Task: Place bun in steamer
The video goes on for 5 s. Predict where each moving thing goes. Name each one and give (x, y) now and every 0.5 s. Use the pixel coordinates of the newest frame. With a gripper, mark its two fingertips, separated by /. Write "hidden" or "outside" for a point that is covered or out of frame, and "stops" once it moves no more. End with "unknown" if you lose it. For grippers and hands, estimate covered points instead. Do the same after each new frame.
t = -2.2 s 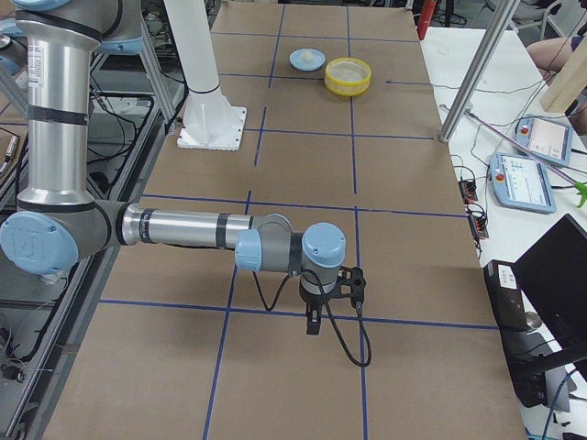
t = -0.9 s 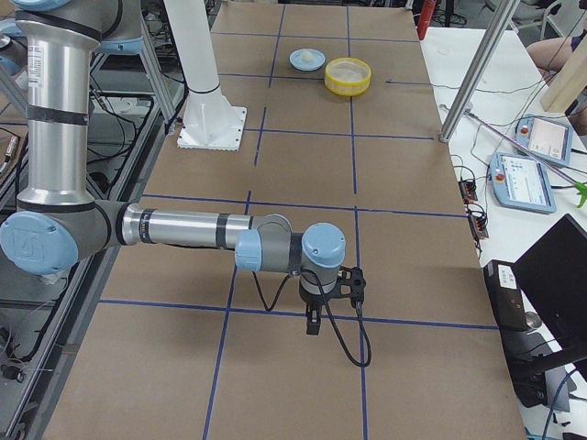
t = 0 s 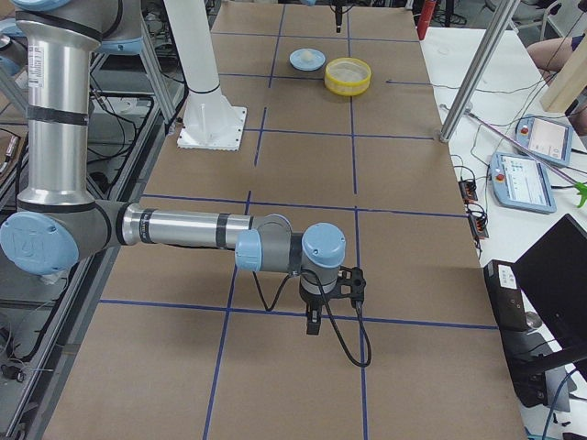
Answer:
white bun: (306, 56) (306, 56) (306, 56) (306, 56) (306, 56) (306, 56) (306, 56) (306, 56) (309, 55) (323, 52) (333, 54)
right gripper: (338, 32)/(338, 28) (326, 43)/(327, 39) (314, 54)/(315, 49) (309, 58)/(310, 53) (308, 59)/(308, 54) (306, 60)/(306, 55) (306, 60)/(306, 55) (306, 60)/(306, 55) (309, 59)/(309, 54) (323, 56)/(323, 51) (333, 58)/(333, 53)

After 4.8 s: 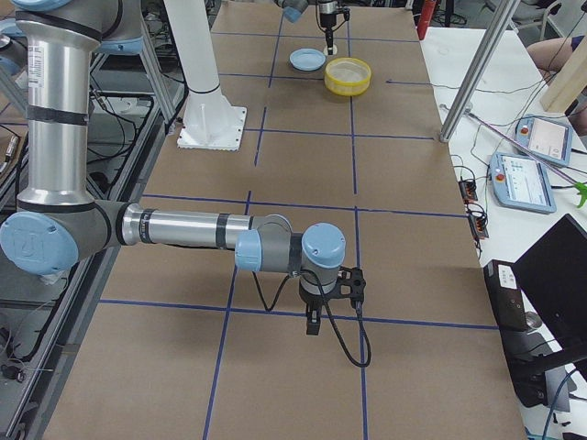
white bun: (330, 50) (335, 59) (340, 67) (345, 74) stops
right gripper: (330, 54)/(330, 49) (335, 62)/(335, 58) (340, 71)/(340, 66) (345, 78)/(345, 73) (344, 79)/(344, 74) (344, 79)/(344, 74) (347, 70)/(347, 65) (352, 54)/(352, 49) (357, 41)/(357, 37) outside outside

